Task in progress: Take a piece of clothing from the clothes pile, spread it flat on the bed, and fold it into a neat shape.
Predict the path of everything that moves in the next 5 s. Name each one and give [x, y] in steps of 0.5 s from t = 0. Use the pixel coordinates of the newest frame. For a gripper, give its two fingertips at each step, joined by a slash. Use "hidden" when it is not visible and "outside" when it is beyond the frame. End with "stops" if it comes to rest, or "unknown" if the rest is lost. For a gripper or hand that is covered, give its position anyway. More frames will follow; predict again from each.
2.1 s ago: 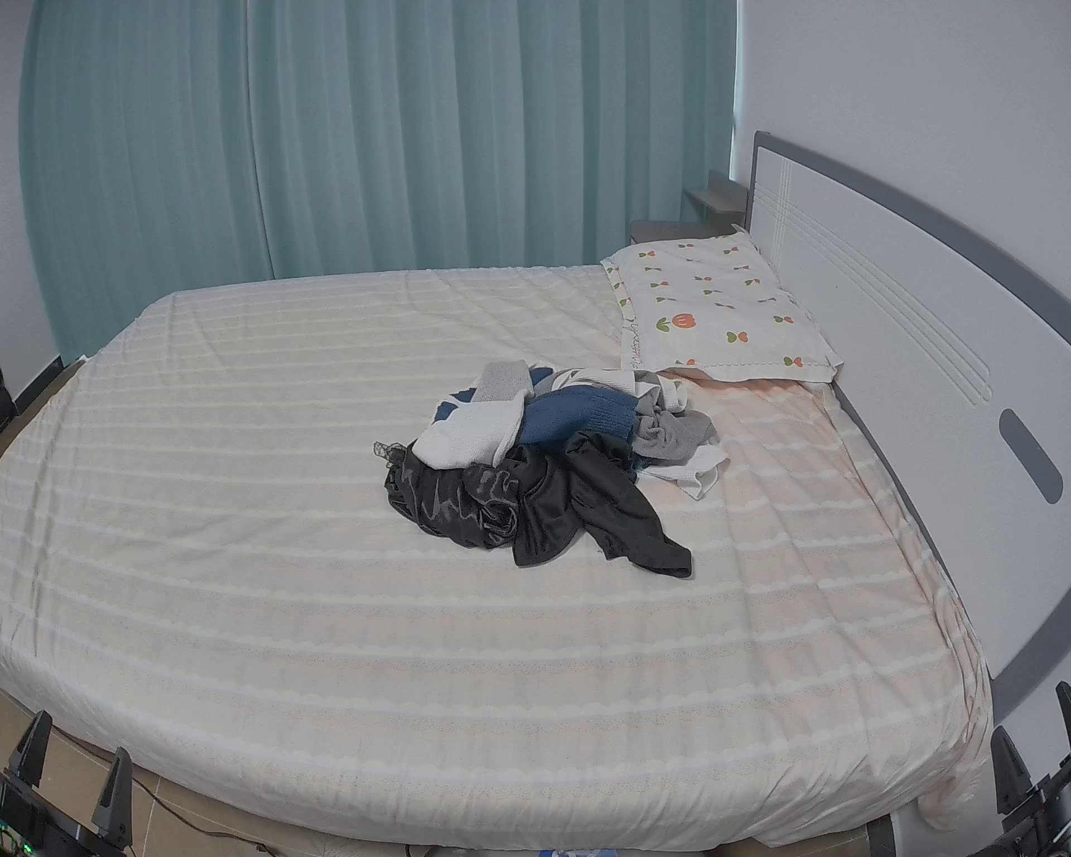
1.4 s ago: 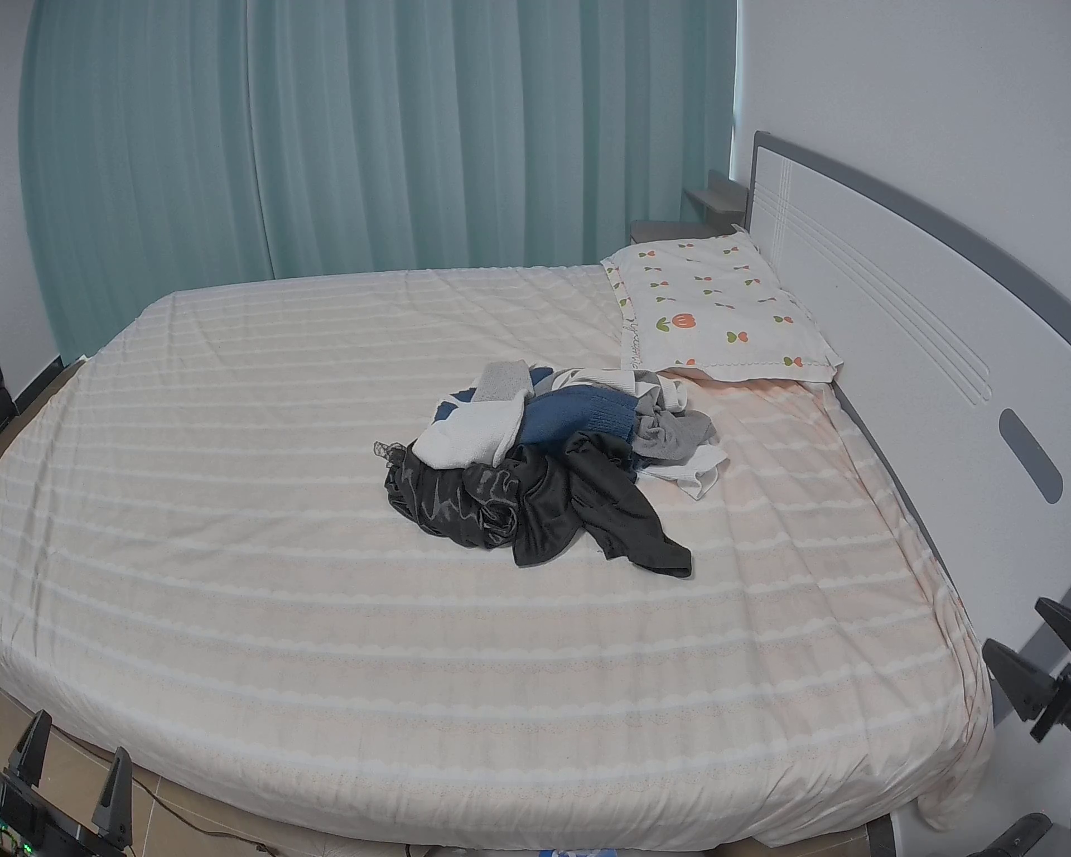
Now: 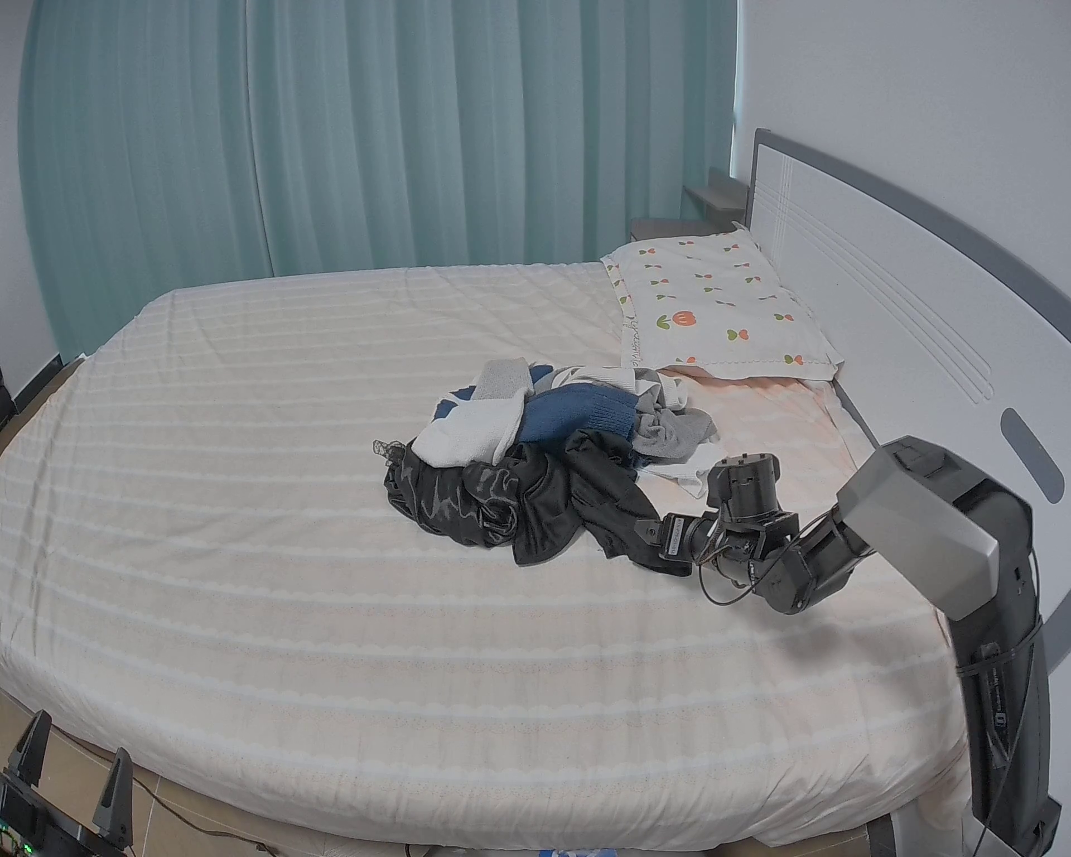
black T-shirt: [586, 502] [585, 501] [587, 506] [605, 521] [639, 540] [652, 550] [657, 554] stops
robot's left gripper: [47, 714]/[123, 751] [47, 714]/[123, 751] [47, 714]/[123, 751] [42, 709]/[115, 744] [7, 599]/[65, 641] [159, 547]/[238, 582] [314, 545]/[398, 557] [436, 534]/[512, 532] [506, 540]/[576, 523] [533, 558]/[599, 535] [541, 552]/[568, 540]
robot's right gripper: [643, 517]/[706, 527] [626, 528]/[676, 537] [649, 540]/[653, 541] [688, 590]/[691, 591] [762, 615]/[766, 616] [812, 600]/[816, 601] [839, 587]/[843, 588] stops

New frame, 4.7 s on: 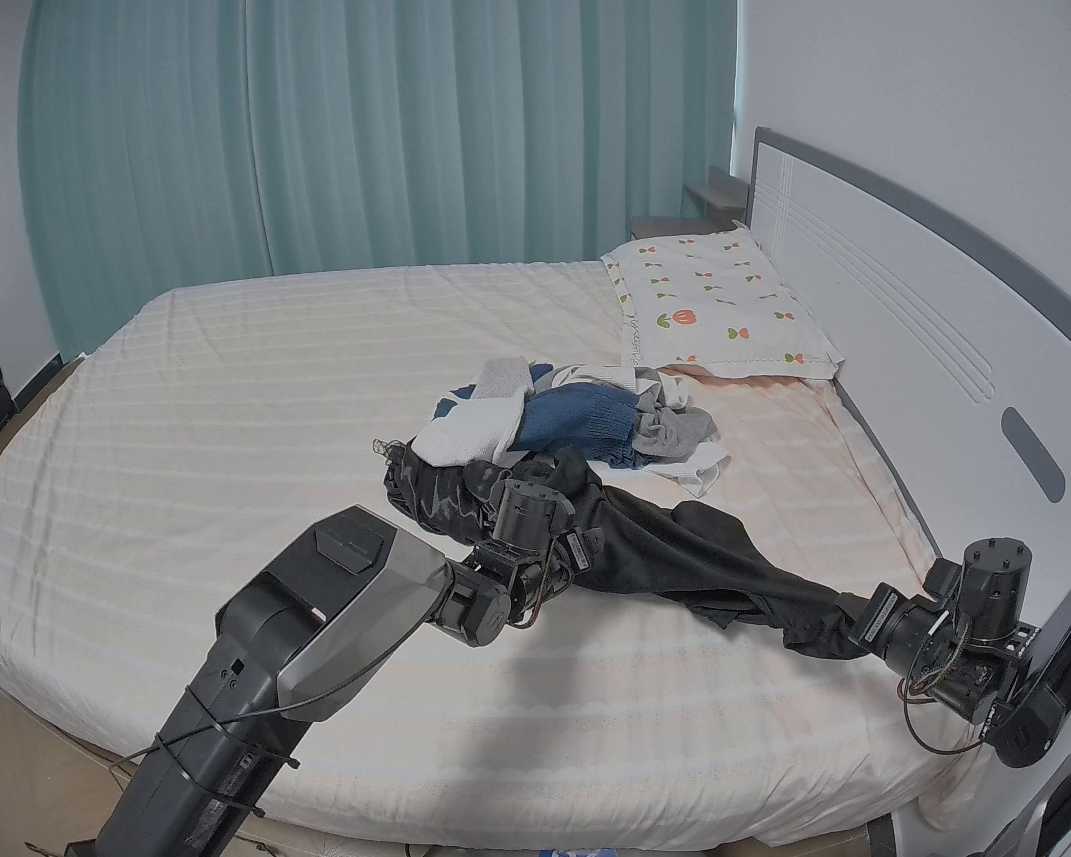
black T-shirt: [666, 557] [661, 559] [658, 542] [648, 542] [612, 581] [595, 594] [595, 592] [599, 591] [604, 590] [609, 589] [613, 590]
robot's left gripper: [533, 557]/[597, 533] [541, 558]/[545, 556] [515, 513]/[519, 511] [478, 476]/[483, 473] [489, 510]/[493, 507] [469, 542]/[473, 539] [468, 548]/[472, 546] [468, 562]/[472, 559] stops
robot's right gripper: [844, 593]/[847, 594] [840, 591]/[843, 593] [843, 529]/[845, 531] [812, 428]/[815, 430] [737, 526]/[740, 527] [727, 550]/[730, 552] stops

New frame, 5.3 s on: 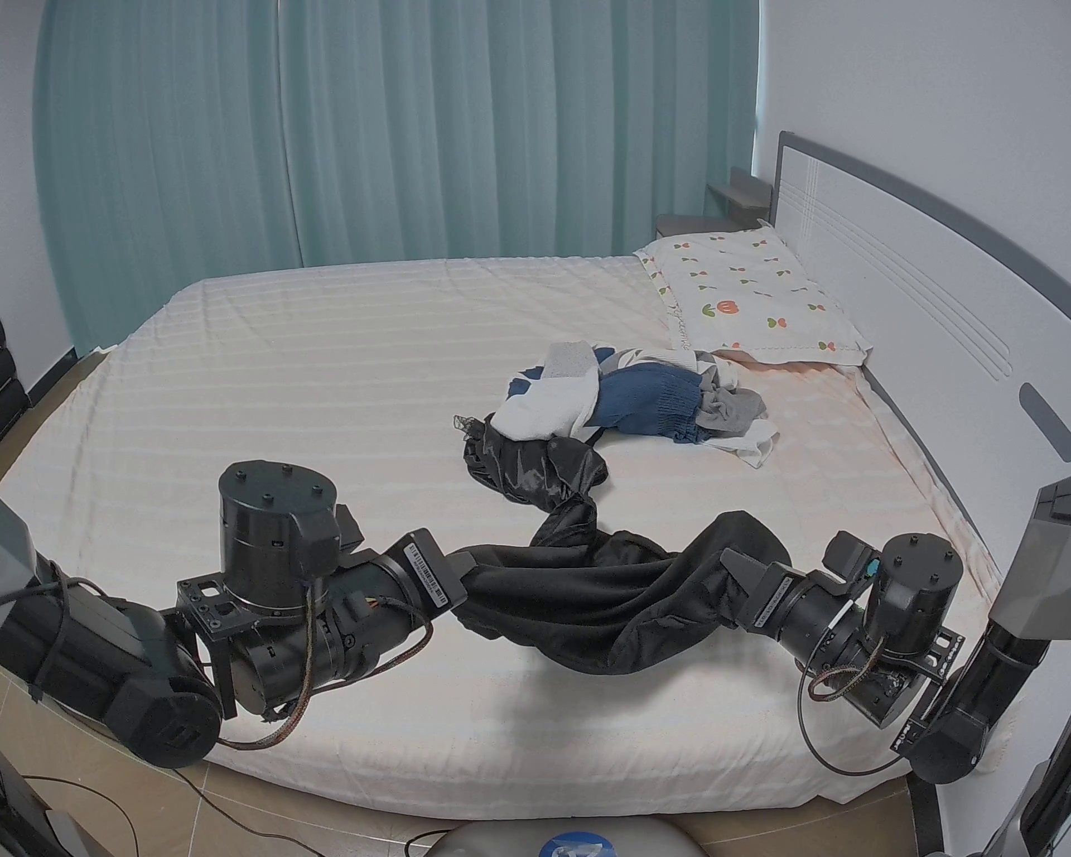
black T-shirt: [616, 591] [614, 603] [621, 606] [628, 606] [635, 606] [638, 605] [637, 610] [637, 605] [648, 561] [660, 517] [651, 539]
robot's left gripper: [467, 563]/[471, 560] [467, 562]/[472, 559] [464, 555]/[468, 552] [462, 546]/[466, 543] [459, 543]/[464, 539] [454, 542]/[459, 539] [453, 553]/[457, 550] [447, 566]/[452, 563] [430, 372]/[435, 366] [459, 336]/[463, 331] [482, 369]/[486, 365]
robot's right gripper: [730, 548]/[733, 550] [734, 542]/[738, 544] [741, 524]/[744, 526] [744, 529]/[748, 531] [738, 523]/[742, 524] [738, 502]/[741, 503] [747, 520]/[751, 521] [806, 476]/[808, 478] [963, 174]/[963, 179] [886, 152]/[888, 157] [835, 219]/[837, 222]

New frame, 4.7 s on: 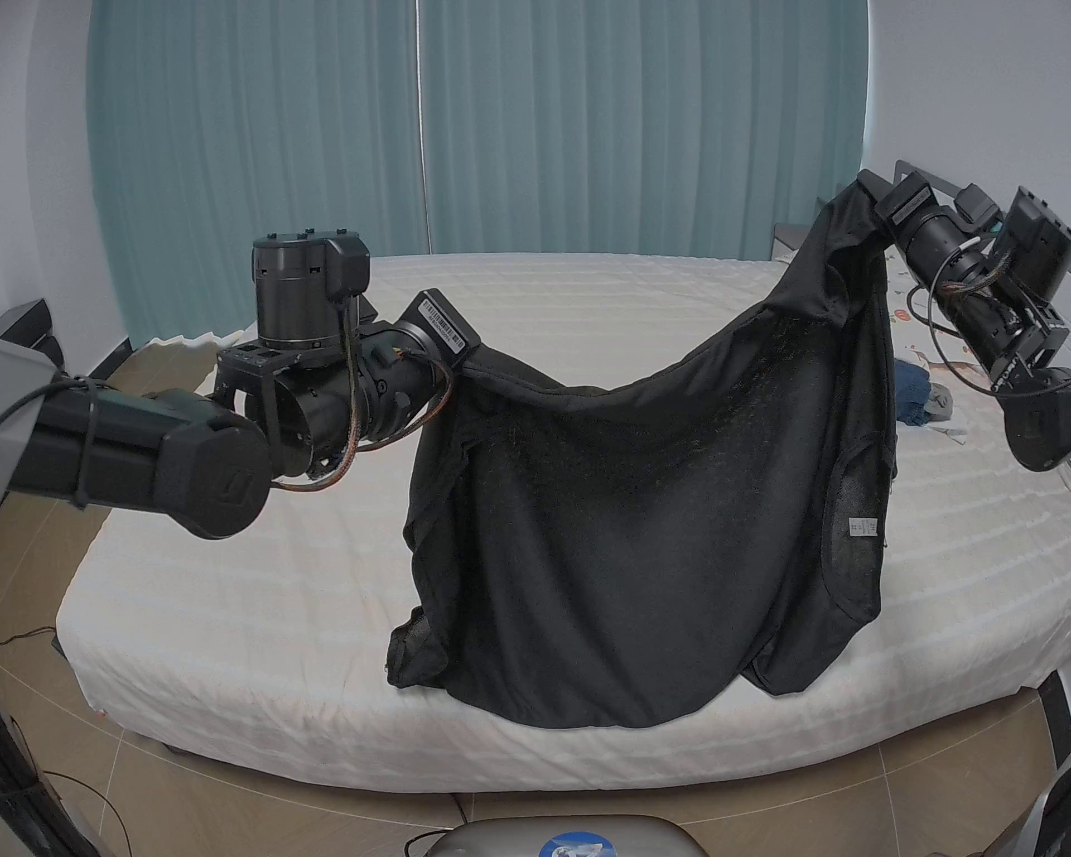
black T-shirt: [664, 499] [642, 566] [621, 613] [612, 626] [609, 626] [607, 626] [607, 625] [606, 623] [606, 623] [606, 603] [603, 592]
robot's left gripper: [468, 342]/[472, 338] [486, 401]/[490, 397] [471, 428]/[481, 418] [423, 462]/[470, 415] [413, 516]/[462, 474] [419, 515]/[473, 478] [413, 518]/[467, 481] [410, 534]/[465, 497] [394, 570]/[451, 533] [392, 630]/[451, 587] [404, 641]/[458, 591]
robot's right gripper: [866, 172]/[868, 176] [815, 263]/[817, 266] [767, 355]/[772, 359] [734, 430]/[781, 463] [770, 494]/[815, 523] [780, 518]/[824, 547] [794, 516]/[796, 518] [798, 473]/[826, 498] [801, 516]/[840, 548] [822, 574]/[861, 606] [823, 579]/[863, 611]

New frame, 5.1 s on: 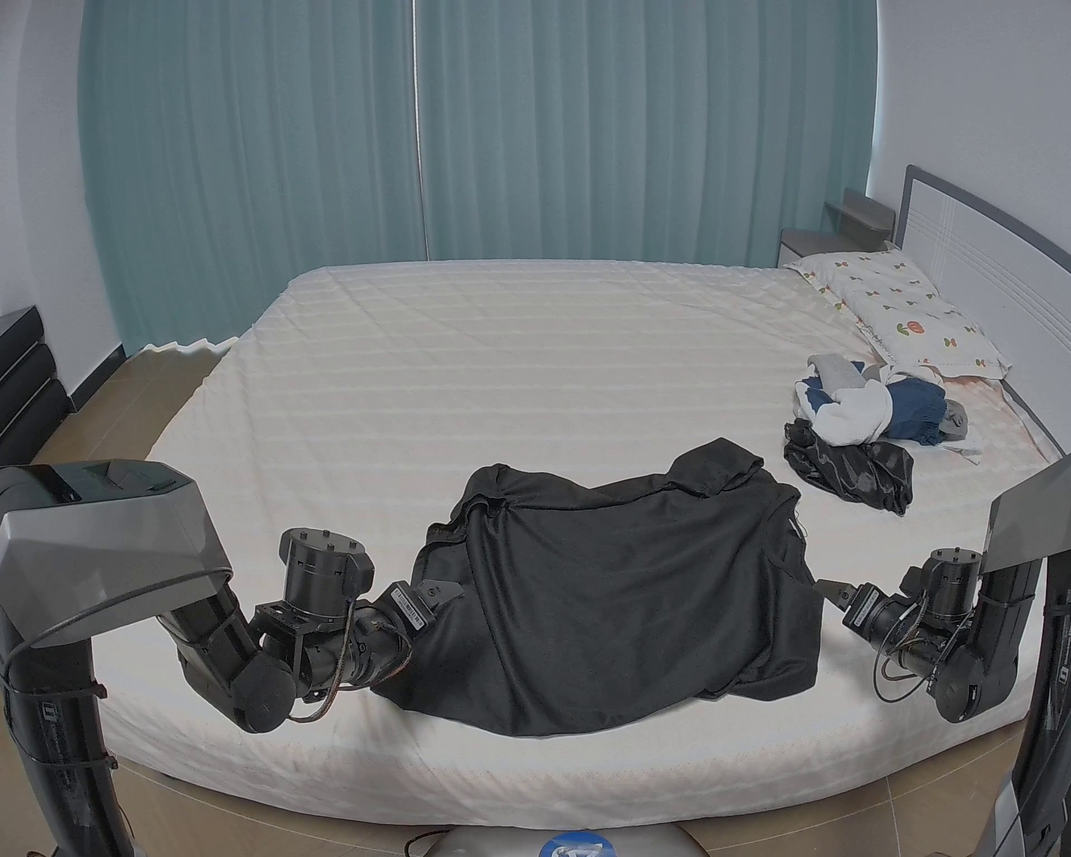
black T-shirt: [602, 591] [593, 591] [564, 592] [539, 593] [539, 594] [539, 592] [538, 586] [537, 580] [543, 564] stops
robot's left gripper: [405, 641]/[459, 590] [408, 640]/[460, 588] [397, 640]/[449, 588] [317, 647]/[376, 609] [280, 672]/[337, 640] [278, 682]/[332, 657] [285, 651]/[288, 648] [265, 616]/[267, 613] [259, 584]/[261, 580] stops
robot's right gripper: [822, 578]/[862, 610] [814, 581]/[855, 612] [801, 585]/[844, 614] [788, 599]/[833, 626] [774, 618]/[820, 644] [769, 618]/[816, 643] [738, 614]/[787, 636] [725, 601]/[747, 610] [750, 533]/[753, 534] [721, 498]/[763, 523] [715, 557]/[762, 581]

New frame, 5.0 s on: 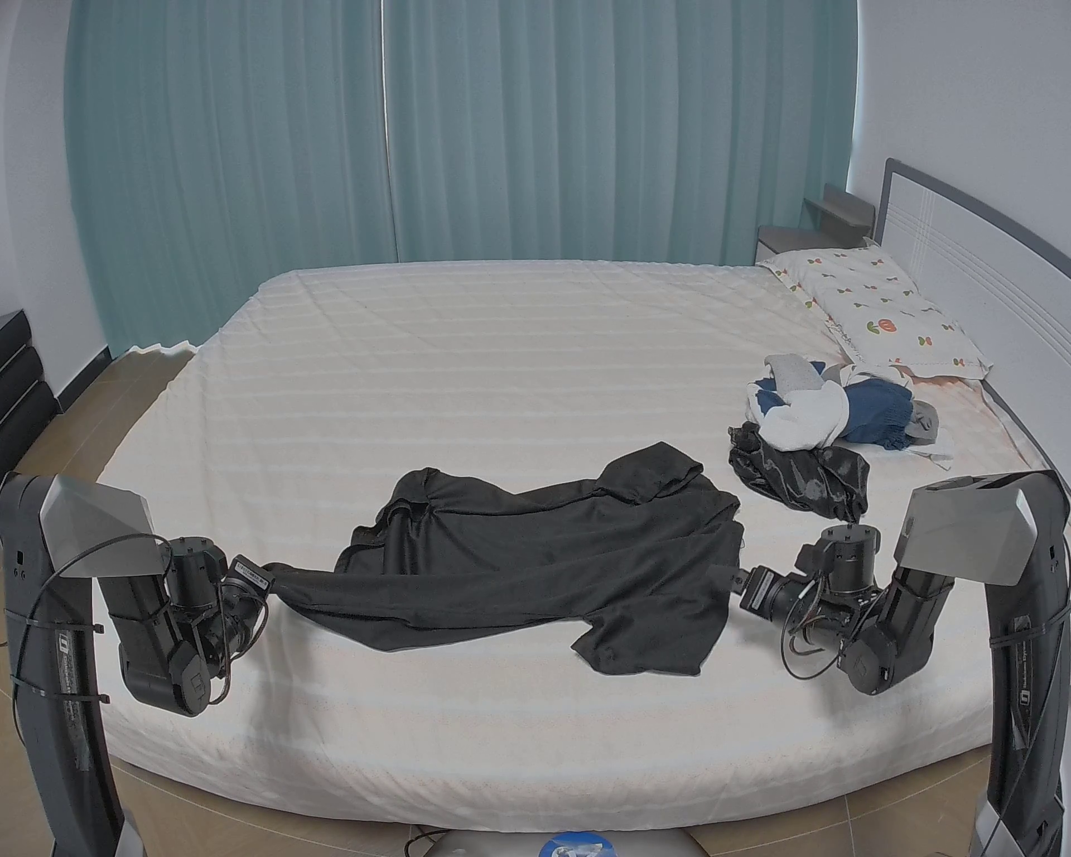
black T-shirt: [542, 561] [542, 561] [544, 562] [547, 574] [550, 598] [552, 616] [550, 625] [549, 628] [549, 628] [549, 631] [549, 646]
robot's left gripper: [263, 579]/[264, 575] [264, 581]/[265, 578] [264, 581]/[265, 578] [264, 599]/[266, 595] [277, 658]/[280, 655] [291, 727]/[295, 726] [291, 743]/[297, 743] [267, 732]/[335, 720] [262, 690]/[318, 659] [261, 656]/[309, 616] [264, 653]/[312, 612]
robot's right gripper: [712, 564]/[759, 588] [666, 618]/[719, 634] [669, 630]/[710, 641] [740, 651]/[743, 651] [786, 686]/[789, 687] [815, 745]/[818, 744] [813, 731]/[816, 731] [777, 693]/[826, 719] [786, 656]/[829, 693] [785, 626]/[819, 673] [782, 616]/[813, 666]

